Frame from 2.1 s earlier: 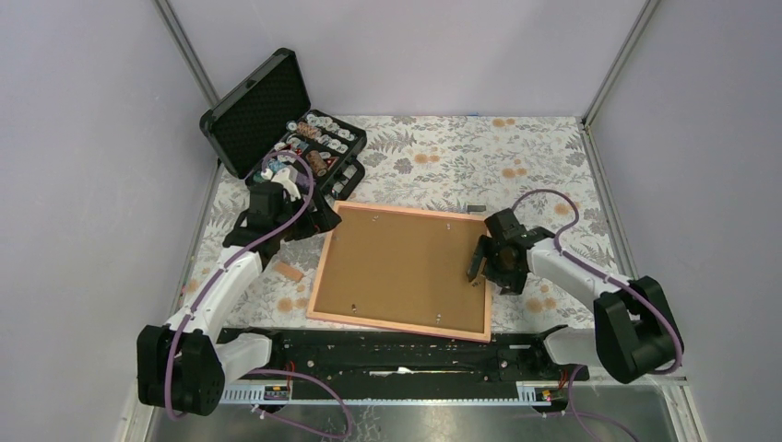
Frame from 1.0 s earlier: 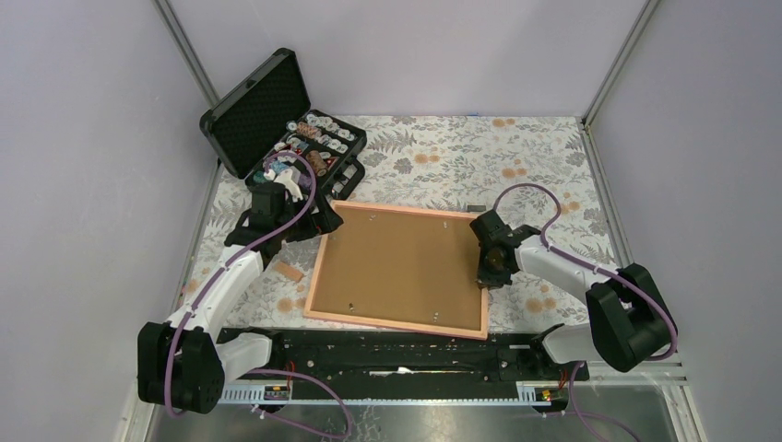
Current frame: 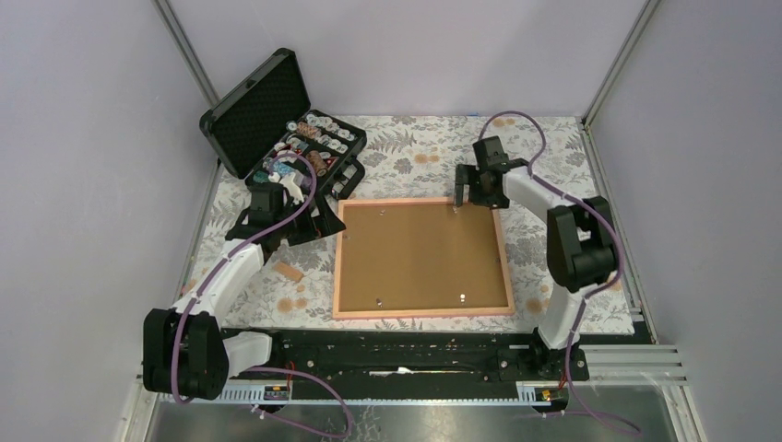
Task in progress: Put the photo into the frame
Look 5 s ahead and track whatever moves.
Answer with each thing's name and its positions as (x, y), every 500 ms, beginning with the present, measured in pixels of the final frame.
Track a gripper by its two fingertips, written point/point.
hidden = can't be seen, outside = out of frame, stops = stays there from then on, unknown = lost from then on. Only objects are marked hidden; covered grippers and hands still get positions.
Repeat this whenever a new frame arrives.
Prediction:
wooden picture frame: (423, 258) (423, 258) (423, 258) (424, 254) (426, 247) (427, 241) (424, 240) (419, 240) (418, 241) (419, 254) (434, 269)
robot's left gripper: (318, 234)/(345, 226) (321, 234)/(347, 227) (316, 237)/(343, 227) (332, 273)/(359, 259) (364, 282)/(393, 273) (369, 289)/(398, 285) (375, 203)/(410, 212) (360, 201)/(395, 215) (349, 193)/(385, 206) (349, 195)/(385, 206) (348, 210)/(384, 216)
robot's right gripper: (459, 205)/(490, 207) (458, 213)/(488, 212) (466, 234)/(498, 237) (481, 257)/(513, 268) (475, 200)/(505, 207) (460, 183)/(490, 187) (477, 241)/(505, 247) (478, 236)/(501, 242) (490, 234)/(490, 234) (485, 212)/(486, 212) (476, 211)/(505, 214)

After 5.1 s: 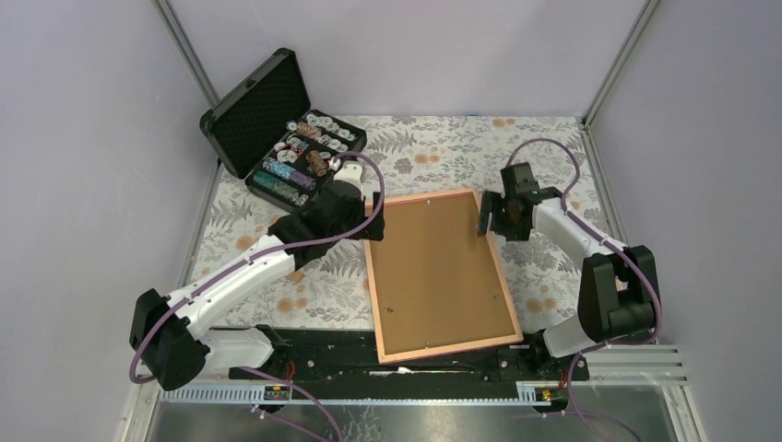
wooden picture frame: (439, 274) (437, 264) (435, 249) (434, 243) (433, 243) stops
robot's left gripper: (347, 219)/(383, 223) (352, 264)/(384, 262) (356, 232)/(389, 234) (358, 210)/(391, 217) (352, 217)/(385, 225) (350, 227)/(382, 233) (351, 284)/(380, 278) (359, 277)/(385, 266) (362, 280)/(378, 273) (362, 279)/(374, 275) (365, 276)/(366, 276)
robot's right gripper: (479, 234)/(505, 238) (483, 235)/(484, 235) (478, 235)/(505, 240) (482, 262)/(502, 267) (496, 266)/(497, 266) (476, 255)/(505, 260) (473, 238)/(496, 241) (473, 237)/(489, 240) stops

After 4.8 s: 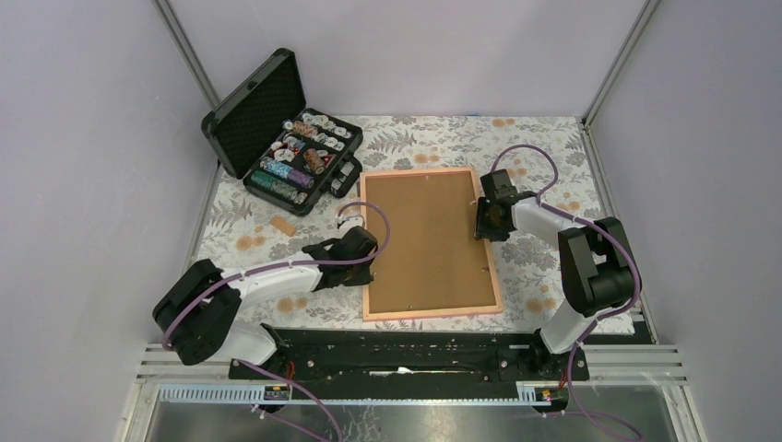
wooden picture frame: (429, 243) (424, 242) (424, 242) (424, 242) (424, 242) (424, 242) (424, 242) (422, 245) (423, 255) (431, 259) (431, 259)
robot's left gripper: (364, 277)/(367, 277) (361, 273)/(364, 273) (359, 273)/(374, 272) (352, 271)/(373, 271) (351, 273)/(370, 274) (360, 271)/(361, 271) (342, 257)/(368, 254) (362, 214)/(392, 210) (351, 206)/(380, 201) (361, 211)/(386, 204) (367, 213)/(392, 206)
robot's right gripper: (477, 238)/(488, 239) (476, 238)/(485, 240) (476, 238)/(484, 240) (476, 239)/(484, 240) (476, 239)/(484, 240) (475, 240)/(484, 241) (475, 239)/(483, 241) (475, 245)/(481, 246) (488, 263)/(494, 265) stops

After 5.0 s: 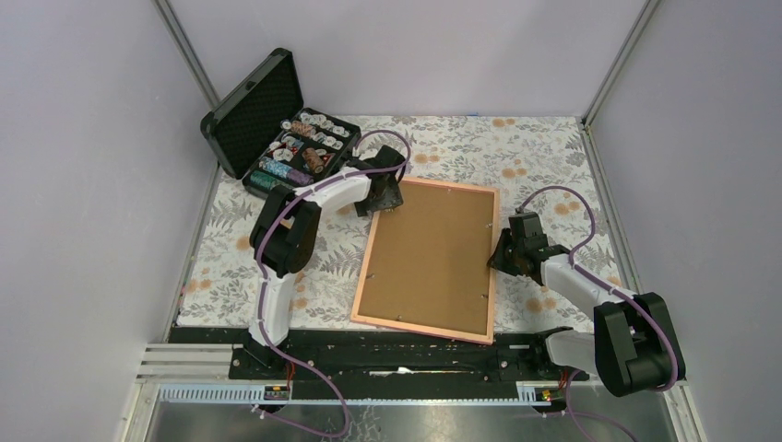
robot's left gripper: (368, 213)/(391, 206) (373, 210)/(380, 208) (362, 215)/(387, 209) (373, 214)/(396, 204) (373, 217)/(391, 210) (372, 214)/(389, 211) (365, 213)/(377, 212) (362, 218)/(367, 218) (349, 212)/(373, 210) (353, 220)/(374, 218) (360, 221)/(372, 220)

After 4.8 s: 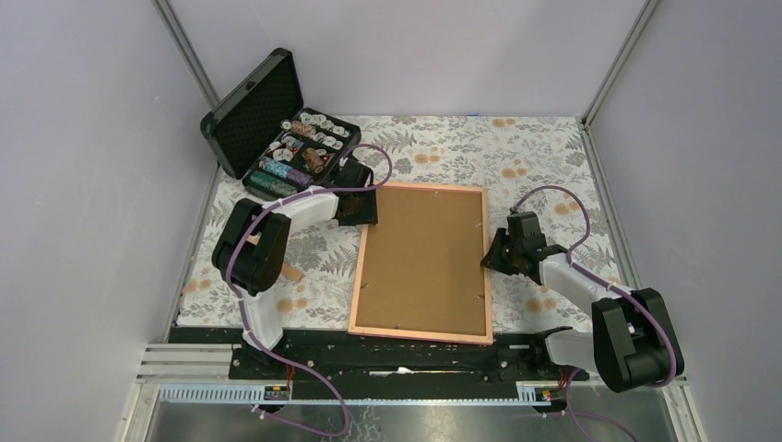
wooden picture frame: (424, 261) (424, 261) (443, 250) (451, 245) (452, 244) (452, 244) (463, 254) (471, 261) (462, 253) (467, 247) (468, 248)
robot's left gripper: (355, 223)/(373, 221) (363, 220)/(368, 219) (356, 211)/(374, 209) (328, 166)/(358, 165) (322, 179)/(355, 176) (307, 178)/(337, 168) (333, 198)/(354, 185) (350, 211)/(366, 194) (358, 214)/(374, 195) (369, 211)/(384, 191) (370, 213)/(385, 193)
robot's right gripper: (484, 263)/(489, 265) (484, 263)/(489, 265) (498, 253)/(504, 255) (457, 210)/(487, 215) (386, 244)/(407, 243) (390, 245)/(393, 244) (401, 250)/(405, 250) (416, 278)/(419, 277) (408, 271)/(411, 269) (418, 266)/(421, 265) (420, 268)/(423, 267)

